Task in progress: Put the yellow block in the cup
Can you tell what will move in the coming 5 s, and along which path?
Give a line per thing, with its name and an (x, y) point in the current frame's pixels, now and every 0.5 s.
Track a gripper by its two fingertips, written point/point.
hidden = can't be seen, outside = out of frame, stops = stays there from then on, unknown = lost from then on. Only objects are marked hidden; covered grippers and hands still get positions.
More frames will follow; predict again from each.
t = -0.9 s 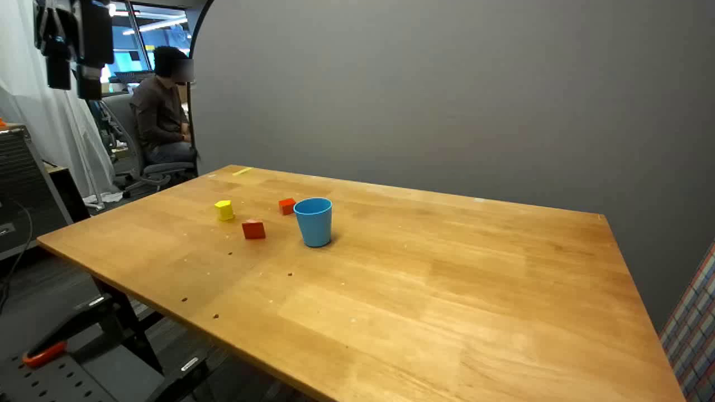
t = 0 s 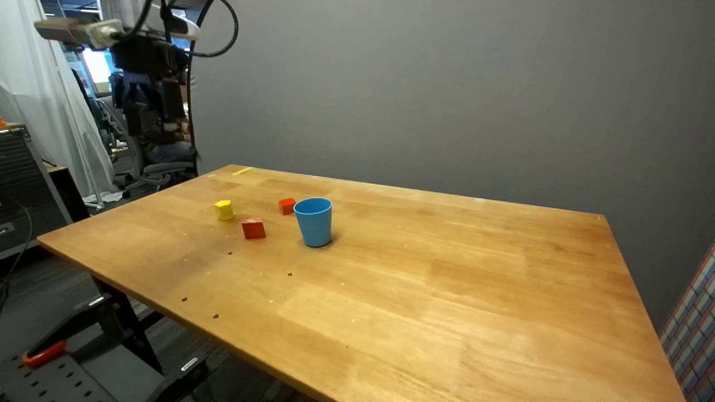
yellow block: (225, 210) (225, 210) (225, 210) (226, 210) (229, 200) (233, 190) (260, 188) (287, 186) (307, 189) (305, 200) hidden
gripper: (169, 144)/(138, 137) (209, 181)/(180, 182) (235, 203)/(208, 208) (240, 209)/(226, 212) (233, 211)/(223, 211) (238, 187)/(231, 187) (266, 152)/(263, 150) (298, 171)/(300, 163) (304, 194)/(308, 185) (303, 205)/(310, 189) (254, 180)/(259, 164)

